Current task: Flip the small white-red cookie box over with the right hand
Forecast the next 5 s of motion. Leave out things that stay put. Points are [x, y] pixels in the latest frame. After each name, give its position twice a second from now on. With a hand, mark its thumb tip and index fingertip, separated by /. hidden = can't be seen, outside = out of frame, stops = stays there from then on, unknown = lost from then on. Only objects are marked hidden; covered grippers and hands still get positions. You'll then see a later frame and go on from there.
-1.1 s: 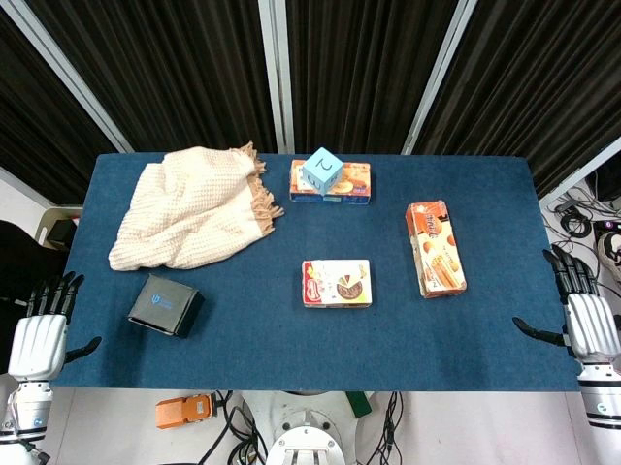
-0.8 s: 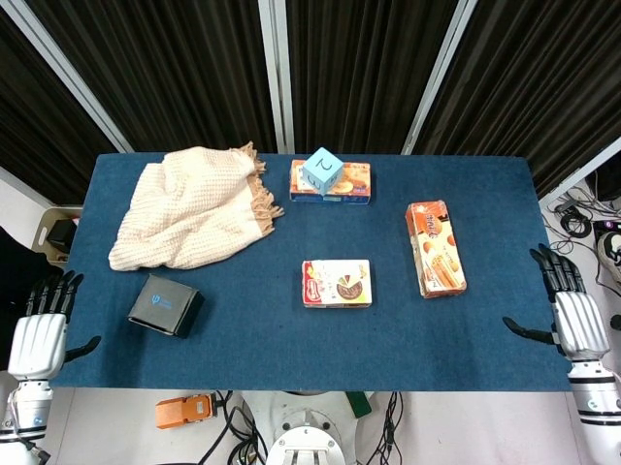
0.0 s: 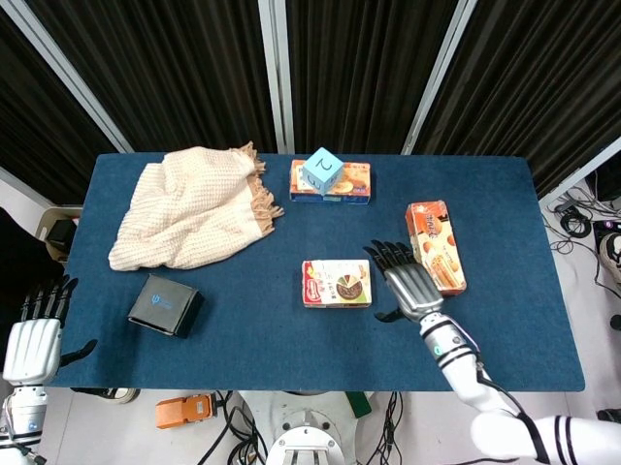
small white-red cookie box: [337, 284] [337, 284] [334, 280] [327, 269] [321, 265] [317, 273] [326, 276] [332, 277] [332, 277] [331, 277] [325, 272]
left robot hand: [96, 341]/[78, 279] [94, 342]/[76, 280] [93, 341]/[75, 280] [95, 341]/[77, 279] [99, 340]/[81, 278] [101, 338]/[84, 276] [105, 334]/[88, 273] [105, 334]/[89, 273] [104, 336]/[87, 275] stops
right robot hand: [376, 315]/[364, 247] [324, 313]/[305, 254] [317, 303]/[305, 245] [309, 287]/[309, 233] [307, 283]/[311, 228] [307, 290]/[319, 239] [327, 299]/[330, 238] [345, 307]/[347, 236] [346, 311]/[335, 238] [330, 303]/[315, 239] [323, 287]/[315, 240]

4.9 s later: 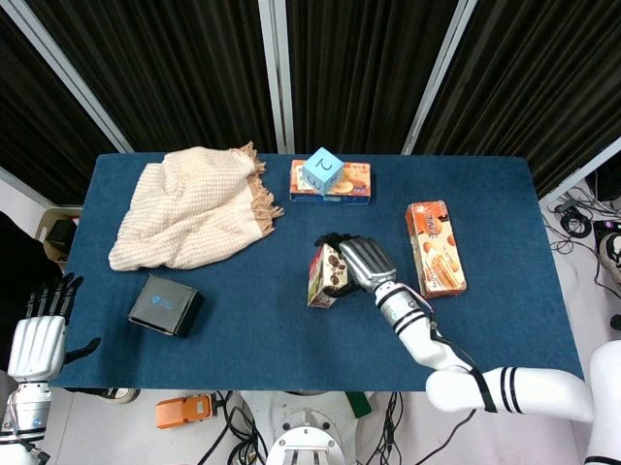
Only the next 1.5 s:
small white-red cookie box: [328, 275] [313, 259] [309, 263] [317, 267]
right robot hand: [324, 291]/[314, 244] [319, 273]/[320, 225] [321, 282]/[321, 230] [342, 295]/[344, 234]

